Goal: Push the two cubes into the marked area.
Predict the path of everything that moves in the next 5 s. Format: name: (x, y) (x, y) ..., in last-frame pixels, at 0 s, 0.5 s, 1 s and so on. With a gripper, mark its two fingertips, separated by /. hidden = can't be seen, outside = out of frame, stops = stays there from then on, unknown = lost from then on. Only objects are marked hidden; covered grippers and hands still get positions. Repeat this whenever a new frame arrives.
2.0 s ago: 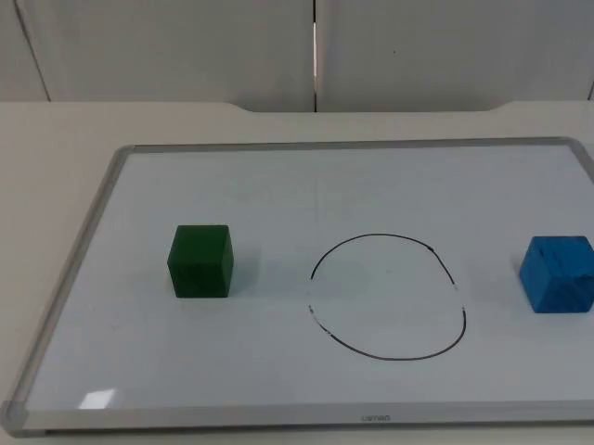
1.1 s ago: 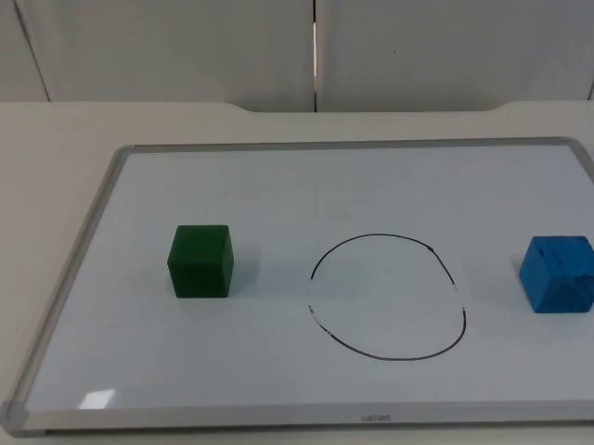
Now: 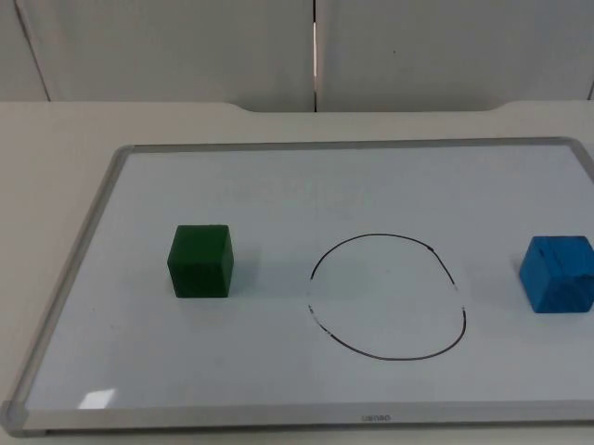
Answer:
green cube: (200, 261) (200, 261) (200, 261) (200, 261) (200, 261) (200, 261) (200, 261) (200, 261) (200, 261) (216, 262) (224, 264)
left gripper: outside outside outside outside (38, 61)/(86, 115) (121, 121)/(123, 165) (158, 171)/(139, 211) (176, 203)/(149, 242) (187, 220)/(161, 261) (214, 224)/(186, 263) (222, 223)/(194, 262)

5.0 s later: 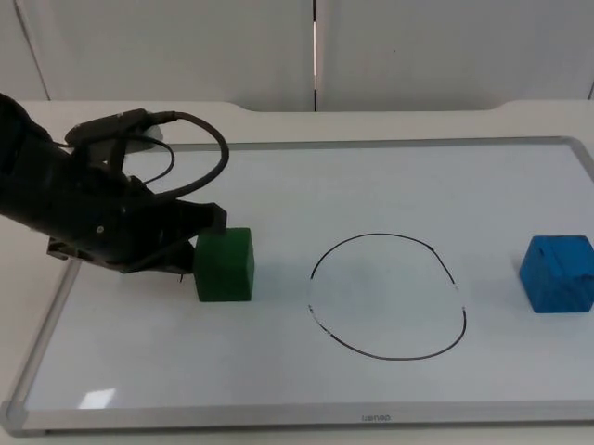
green cube: (224, 264) (238, 266) (253, 268) (271, 271) (288, 272) (298, 273) (314, 275) (324, 277) (338, 278) (351, 280) (360, 282)
left gripper: (222, 223)/(194, 262) (236, 224)/(209, 264) (250, 224)/(223, 265) (269, 232)/(241, 273) (286, 241)/(258, 282) (295, 238)/(269, 279) (310, 238)/(285, 277) (319, 240)/(295, 278) (332, 243)/(307, 279) (346, 240)/(321, 275) (348, 237)/(320, 271)

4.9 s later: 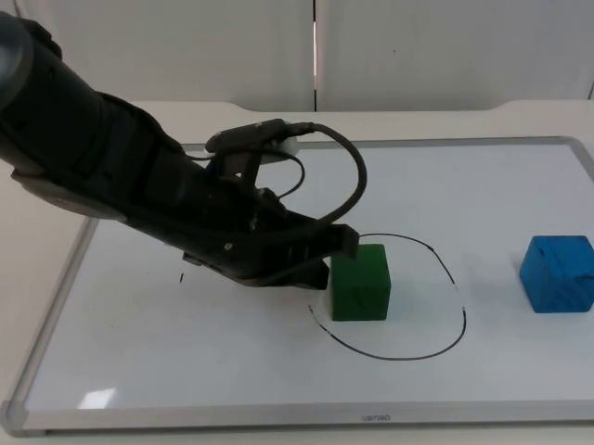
left gripper: (355, 246)/(326, 279) (323, 203)/(297, 238) (303, 178)/(279, 213) outside outside outside outside outside outside outside outside

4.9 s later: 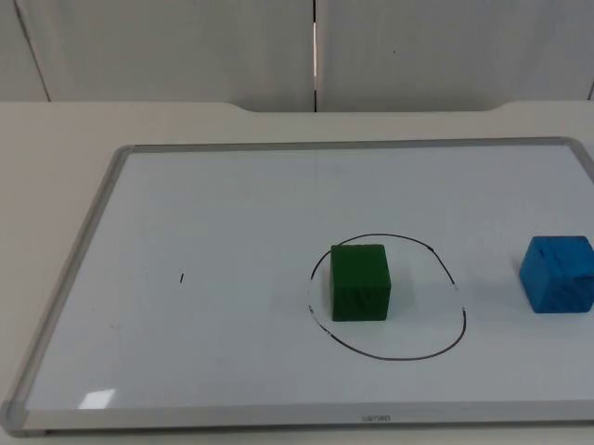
right gripper: outside outside outside outside outside outside outside (592, 199)/(592, 258) (561, 207)/(592, 266) (551, 205)/(592, 265) (541, 210)/(587, 271)

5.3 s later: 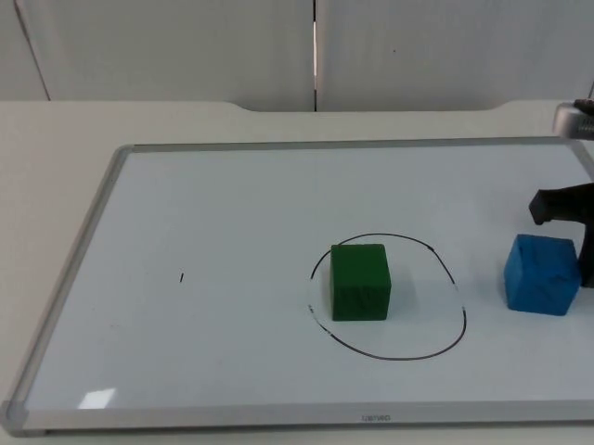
blue cube: (542, 274) (535, 273) (522, 271) (504, 273) (483, 276) (468, 280) (459, 282) (457, 282) (426, 287) stops
right gripper: (535, 214)/(581, 276) (525, 209)/(574, 268) (505, 223)/(558, 278) (486, 219)/(540, 271) (465, 219)/(519, 269) (451, 224)/(505, 273) (442, 222)/(495, 274) (442, 223)/(493, 281) (411, 228)/(461, 280) (420, 237)/(465, 281) outside

